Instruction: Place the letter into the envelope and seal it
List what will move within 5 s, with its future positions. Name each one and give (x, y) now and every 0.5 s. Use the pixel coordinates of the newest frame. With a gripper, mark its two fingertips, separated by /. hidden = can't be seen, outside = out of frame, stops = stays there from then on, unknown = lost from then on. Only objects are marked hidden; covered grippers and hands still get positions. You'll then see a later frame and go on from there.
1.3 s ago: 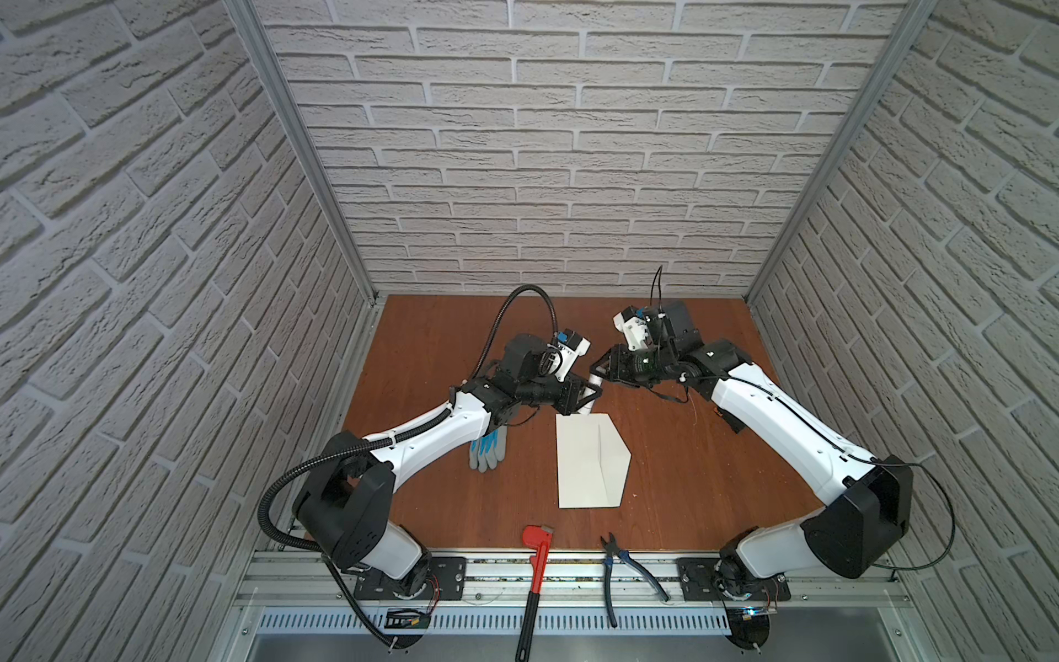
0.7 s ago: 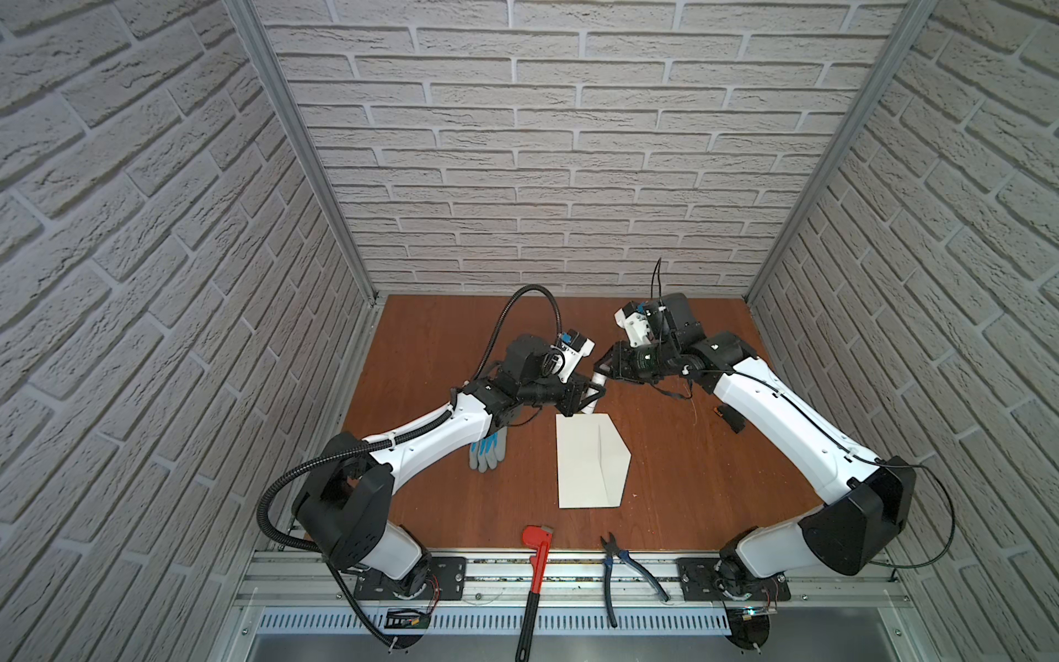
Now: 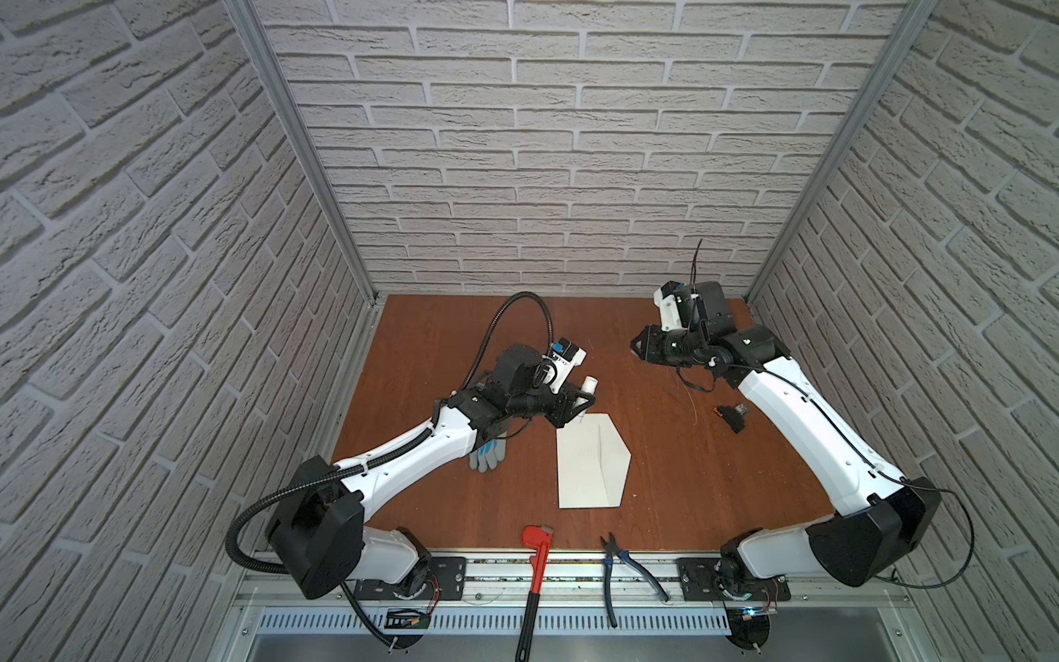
white glue stick: (582, 397) (583, 395) (584, 394) (584, 392) (582, 391) (581, 392) (576, 391) (564, 372) (561, 354) (569, 344) (581, 347)
small translucent glue cap: (635, 346) hidden hidden hidden hidden hidden hidden hidden hidden hidden (639, 389)
left gripper: (594, 399)/(584, 391) (595, 397)/(585, 389) (595, 395)/(585, 388) (595, 394)/(585, 387) (594, 393)/(584, 386) (593, 394)/(583, 387) (587, 392)/(578, 386) (575, 371)/(564, 367) (571, 350)/(560, 350) (579, 339)/(567, 341) (590, 343)/(578, 344)
right gripper: (635, 351)/(630, 343) (634, 366)/(635, 358) (633, 382)/(639, 373) (632, 394)/(642, 386) (631, 394)/(642, 386) (628, 393)/(644, 385) (629, 375)/(645, 364) (632, 372)/(631, 351) (601, 402)/(612, 383) (582, 396)/(609, 384) (580, 383)/(604, 371)

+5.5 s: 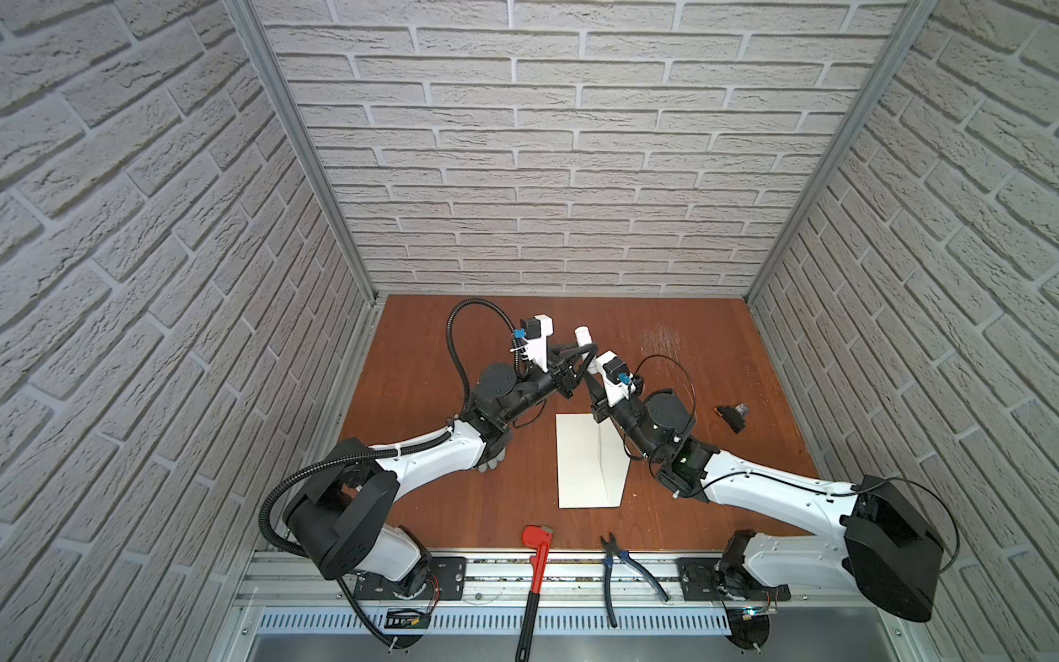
white glue stick: (587, 349) (589, 351) (589, 352) (589, 353) (589, 353) (589, 353) (587, 358) (575, 361) stops
left gripper: (596, 348)/(584, 348) (597, 348)/(586, 348) (597, 349)/(586, 349) (597, 349)/(586, 349) (597, 349)/(586, 349) (597, 350)/(586, 350) (595, 359)/(583, 356) (585, 360)/(572, 359) stops
right gripper: (584, 372)/(601, 364) (586, 372)/(599, 366) (587, 374)/(599, 367) (587, 374)/(599, 367) (587, 374)/(599, 367) (586, 375)/(598, 369) (583, 384)/(596, 377) (577, 402)/(596, 385) (568, 403)/(592, 385) (564, 388)/(586, 378) (566, 384)/(584, 376)

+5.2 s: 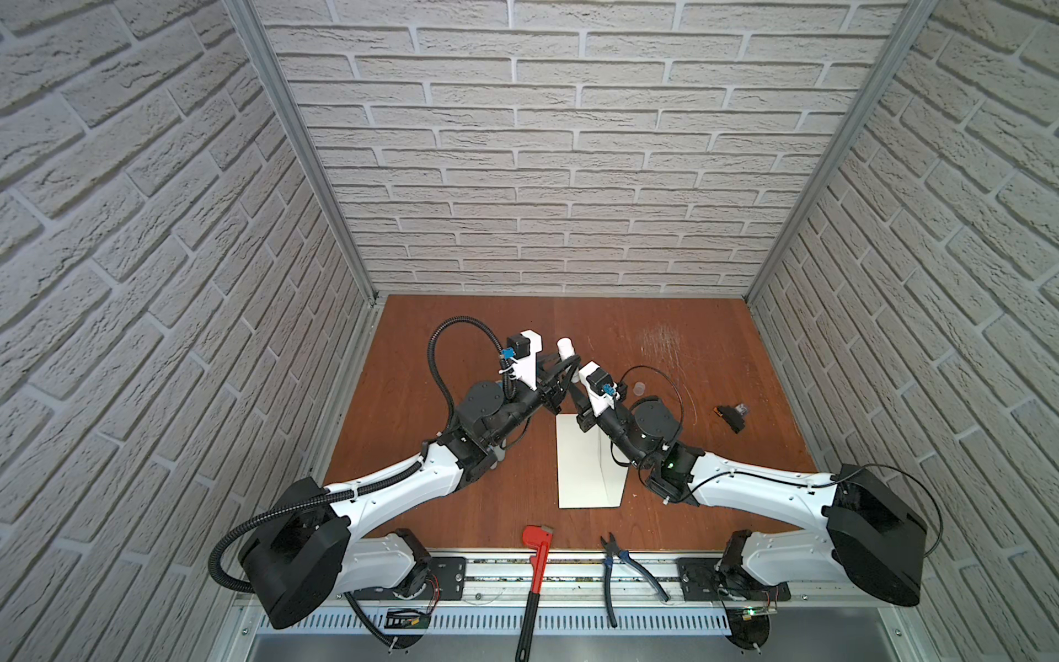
left gripper: (579, 357)/(568, 359) (578, 356)/(566, 358) (575, 365)/(565, 362) (574, 364)/(564, 361) (574, 357)/(563, 357) (574, 351)/(563, 353) (574, 349)/(563, 352) (576, 348)/(565, 351) (586, 360)/(573, 360) (590, 377)/(578, 372) (579, 352)/(566, 351)
right gripper: (568, 382)/(582, 376) (568, 381)/(580, 374) (563, 386)/(575, 380) (561, 388)/(575, 379) (562, 386)/(579, 375) (563, 381)/(579, 370) (566, 376)/(578, 369) (568, 375)/(580, 368) (575, 384)/(586, 378) (580, 406)/(593, 395) (574, 404)/(595, 386)

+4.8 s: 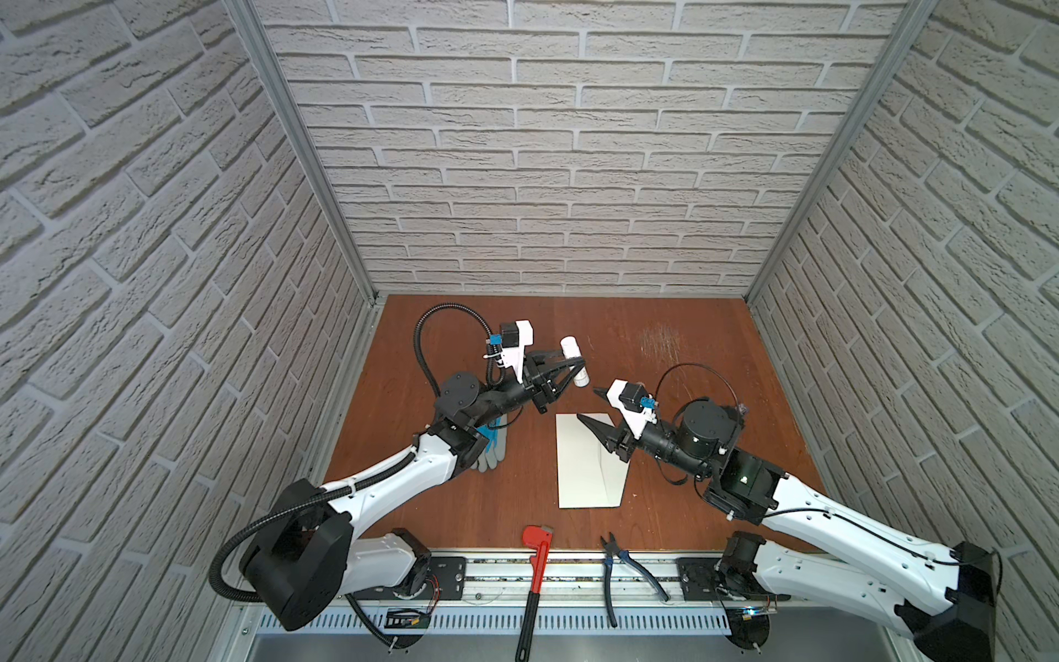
left gripper: (584, 361)/(572, 359) (572, 341)/(559, 343) (574, 343)/(563, 344) (579, 343)/(568, 344) (579, 343)/(568, 344) (582, 352)/(571, 349) (583, 359)/(571, 356) (578, 347)/(566, 348) stops
right gripper: (577, 415)/(596, 391) (569, 391)/(594, 381) (564, 379)/(584, 369) (568, 376)/(582, 364) (571, 371)/(581, 364) (570, 377)/(582, 370) (570, 386)/(585, 377) (565, 389)/(587, 376) (564, 385)/(586, 371) (567, 376)/(583, 364) (570, 370)/(581, 362)

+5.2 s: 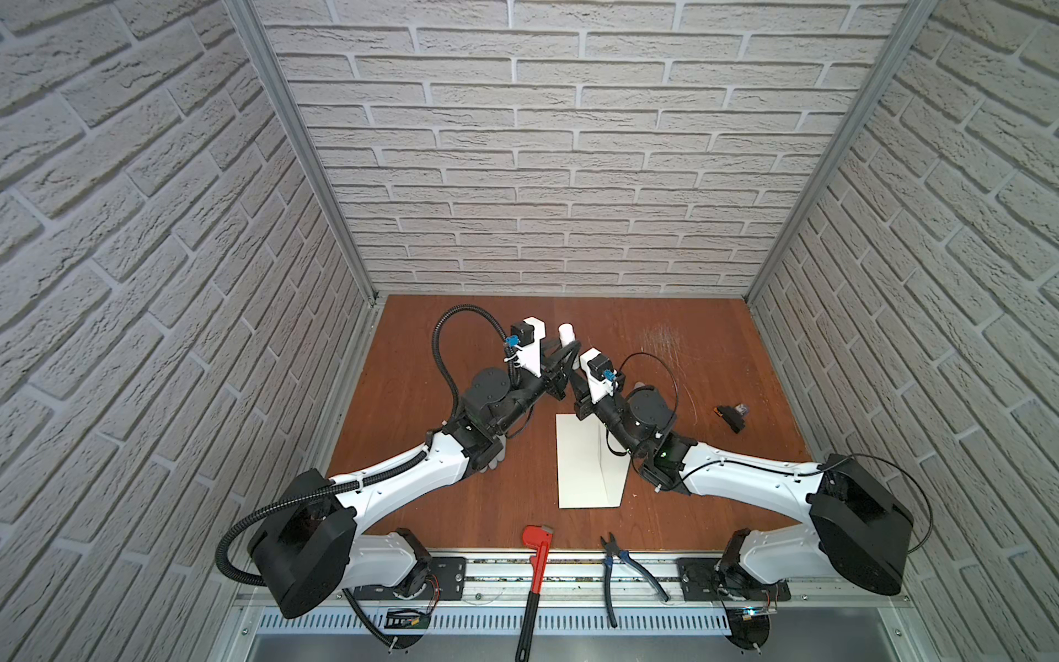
left gripper: (579, 343)/(568, 344) (584, 346)/(572, 346) (590, 368)/(578, 364) (589, 361)/(577, 359) (586, 351)/(575, 351) (583, 345)/(572, 347) (585, 346)/(574, 346) (584, 360)/(573, 356) (589, 356)/(577, 355) (588, 349)/(576, 350) (585, 345)/(573, 347)
right gripper: (571, 369)/(581, 362) (569, 371)/(582, 364) (572, 391)/(587, 382) (571, 401)/(590, 376) (569, 387)/(588, 369) (572, 373)/(585, 363) (574, 371)/(585, 364) (572, 384)/(584, 375) (572, 389)/(591, 372) (574, 381)/(592, 364) (576, 372)/(588, 362)

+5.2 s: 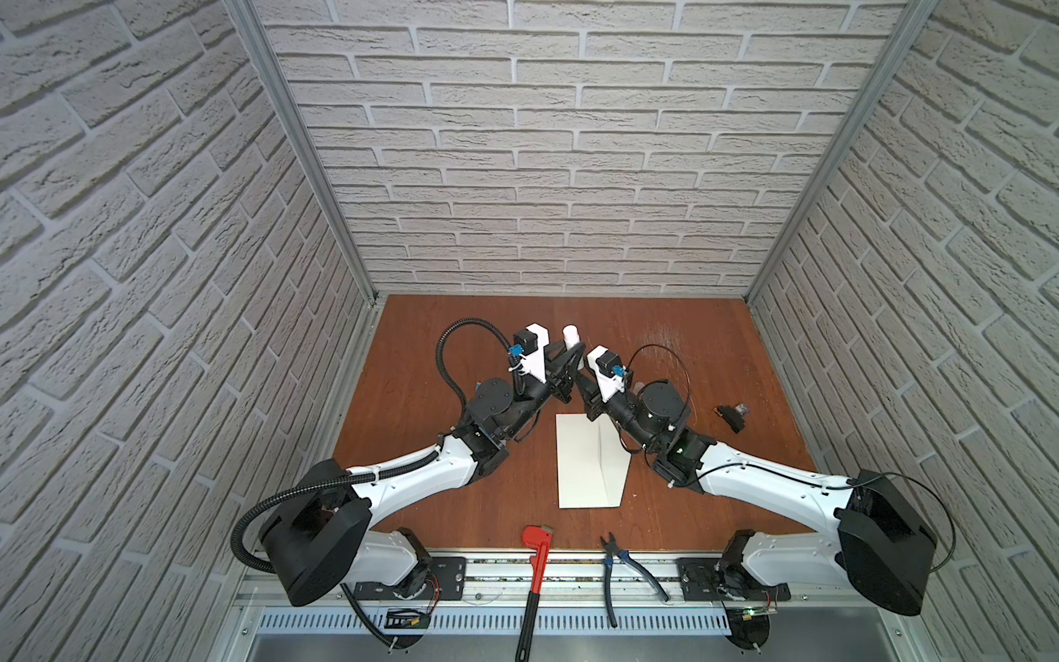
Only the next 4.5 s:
right gripper: (576, 371)/(586, 362) (576, 373)/(588, 366) (578, 387)/(591, 378) (584, 396)/(598, 380) (581, 386)/(598, 367) (572, 378)/(591, 364) (573, 375)/(587, 362) (575, 373)/(586, 362) (576, 371)/(586, 362) (565, 380)/(579, 372)

